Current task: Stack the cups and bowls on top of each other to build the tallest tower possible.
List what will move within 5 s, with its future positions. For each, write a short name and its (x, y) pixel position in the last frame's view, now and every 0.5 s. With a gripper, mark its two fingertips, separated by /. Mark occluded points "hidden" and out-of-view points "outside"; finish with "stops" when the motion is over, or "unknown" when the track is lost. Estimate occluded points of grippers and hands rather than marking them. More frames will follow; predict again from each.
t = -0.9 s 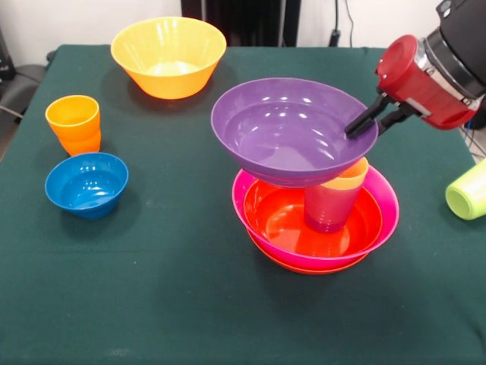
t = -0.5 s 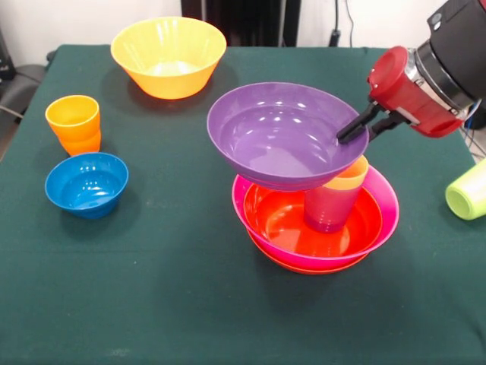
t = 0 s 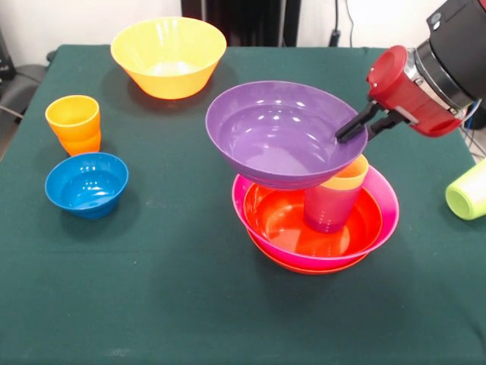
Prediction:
purple bowl: (286, 135) (292, 135) (296, 133) (294, 132) (295, 133) (297, 134) (301, 135) (303, 135) stops
gripper: (348, 146)/(348, 146) (358, 144)/(358, 144) (368, 139)/(368, 139) (367, 138)/(367, 138) (367, 138)/(367, 138) (370, 139)/(370, 139) (374, 139)/(374, 139) stops

